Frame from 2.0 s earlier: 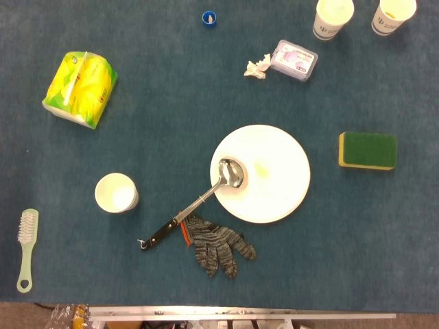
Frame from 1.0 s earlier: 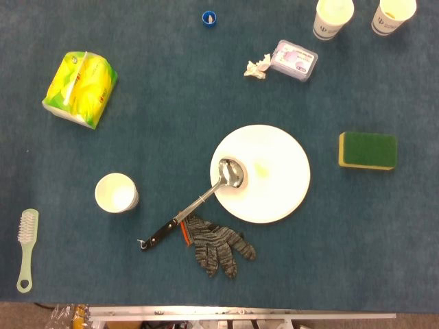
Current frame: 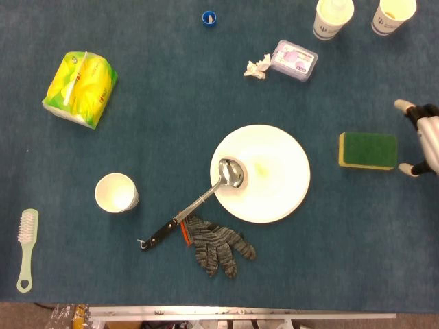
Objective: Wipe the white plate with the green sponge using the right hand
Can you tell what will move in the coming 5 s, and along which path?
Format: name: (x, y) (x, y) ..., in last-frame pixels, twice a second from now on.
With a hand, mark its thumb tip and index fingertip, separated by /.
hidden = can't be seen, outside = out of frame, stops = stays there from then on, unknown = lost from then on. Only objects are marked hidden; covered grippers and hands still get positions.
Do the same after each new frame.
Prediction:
green and yellow sponge: (368, 151) (368, 151) (368, 151) (368, 150) (362, 145) (336, 134) (305, 143) (289, 155) (285, 155) (276, 159) (278, 154)
right robot hand: (401, 167)/(396, 104) (390, 177)/(381, 117) (387, 178)/(379, 130) (385, 175)/(378, 131) (376, 164)/(369, 127) (353, 149)/(342, 114) (325, 154)/(307, 122) (312, 163)/(289, 133) (306, 163)/(282, 135) (296, 166)/(271, 140) (298, 161)/(272, 135)

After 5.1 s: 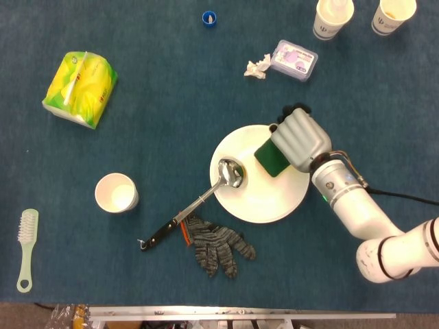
green and yellow sponge: (280, 151) (272, 161) (273, 163) (273, 158) (256, 164) (268, 163) (290, 153) (316, 146) (339, 143) (343, 143) (343, 143)
metal ladle with black handle: (197, 202) (197, 202) (192, 207) (191, 208) (188, 211) stops
right robot hand: (300, 158)/(274, 132) (291, 169)/(265, 144) (292, 171)/(266, 145) (293, 166)/(266, 140) (279, 171)/(251, 146) (289, 171)/(263, 145) (310, 161)/(284, 133) (336, 156)/(313, 123) (362, 157)/(340, 115) (387, 162)/(364, 102) (435, 152)/(438, 93)

